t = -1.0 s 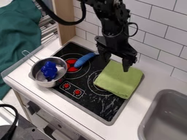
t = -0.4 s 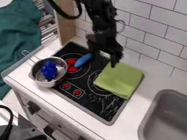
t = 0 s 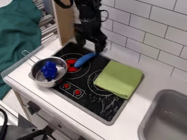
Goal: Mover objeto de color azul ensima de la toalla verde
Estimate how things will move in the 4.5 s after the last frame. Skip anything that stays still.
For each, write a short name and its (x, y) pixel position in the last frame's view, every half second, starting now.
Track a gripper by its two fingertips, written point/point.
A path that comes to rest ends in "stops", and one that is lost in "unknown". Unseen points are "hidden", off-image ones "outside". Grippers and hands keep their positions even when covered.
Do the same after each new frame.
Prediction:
fork with blue handle: (89, 57) (89, 57) (89, 57) (90, 56) (102, 55) (113, 58) (122, 77) (122, 80) (122, 83) (121, 85)
black robot gripper: (81, 47)/(98, 54) (75, 57)/(91, 65) (77, 56)/(91, 64) (81, 58)/(90, 62) (94, 59)/(104, 63) (105, 64)/(117, 68) (114, 85)/(127, 88) (113, 85)/(127, 90) (108, 81)/(127, 87) (103, 76)/(127, 84)

